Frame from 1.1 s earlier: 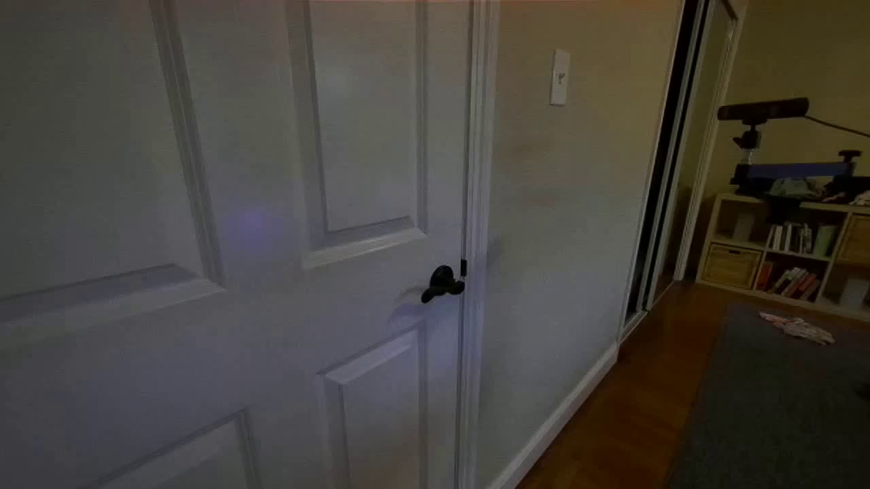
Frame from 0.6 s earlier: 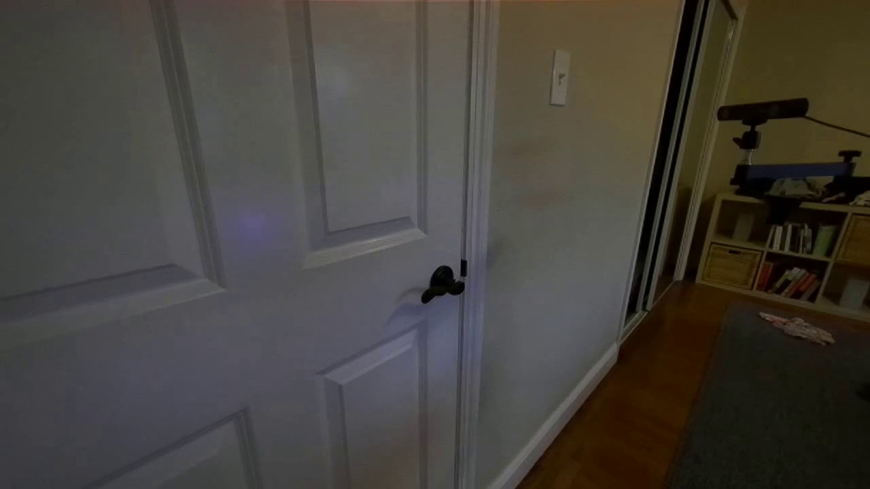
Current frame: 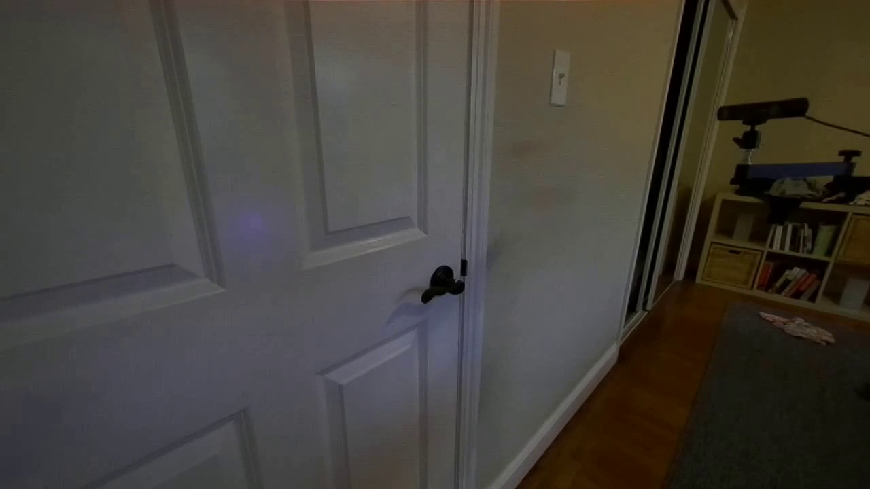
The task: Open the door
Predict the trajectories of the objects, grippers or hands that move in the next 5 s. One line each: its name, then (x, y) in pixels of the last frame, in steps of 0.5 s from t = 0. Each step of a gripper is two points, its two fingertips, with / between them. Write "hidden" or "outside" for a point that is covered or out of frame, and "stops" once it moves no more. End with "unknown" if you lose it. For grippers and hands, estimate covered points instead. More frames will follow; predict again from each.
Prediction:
gripper: outside (767, 235)/(699, 243) (712, 238)/(632, 241) (708, 241)/(628, 243) (633, 270)/(563, 265) (572, 274)/(511, 264) (516, 266)/(464, 247) (496, 275)/(449, 254) (467, 286)/(425, 263) (446, 303)/(422, 289) (436, 301)/(424, 293)

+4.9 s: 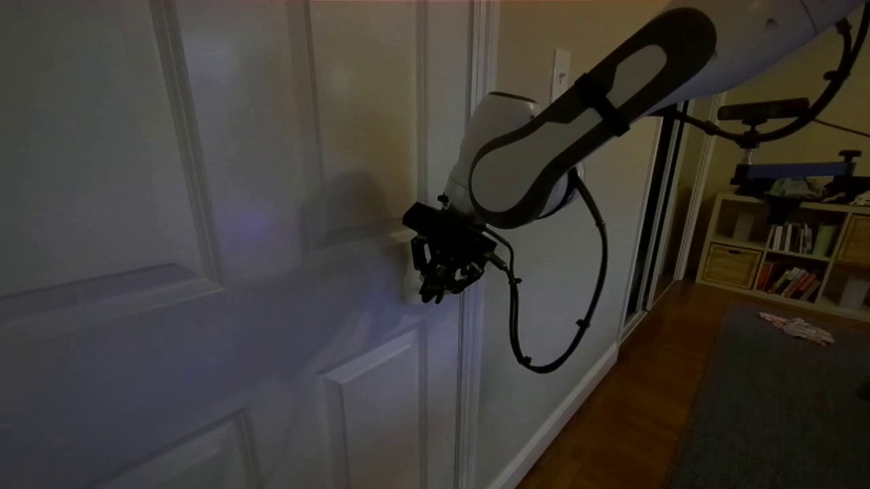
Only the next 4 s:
white paneled door with black lever handle: (232, 243) (232, 243) (237, 243) (248, 243) (263, 242) (281, 241) (298, 240) (312, 239) (321, 239)
gripper: (436, 300)/(424, 292) (436, 309)/(425, 302) (441, 325)/(429, 319) (466, 345)/(455, 340) (488, 362)/(469, 355) (571, 376)/(513, 370) (715, 305)/(645, 318) (803, 218)/(731, 228) (823, 203)/(748, 211)

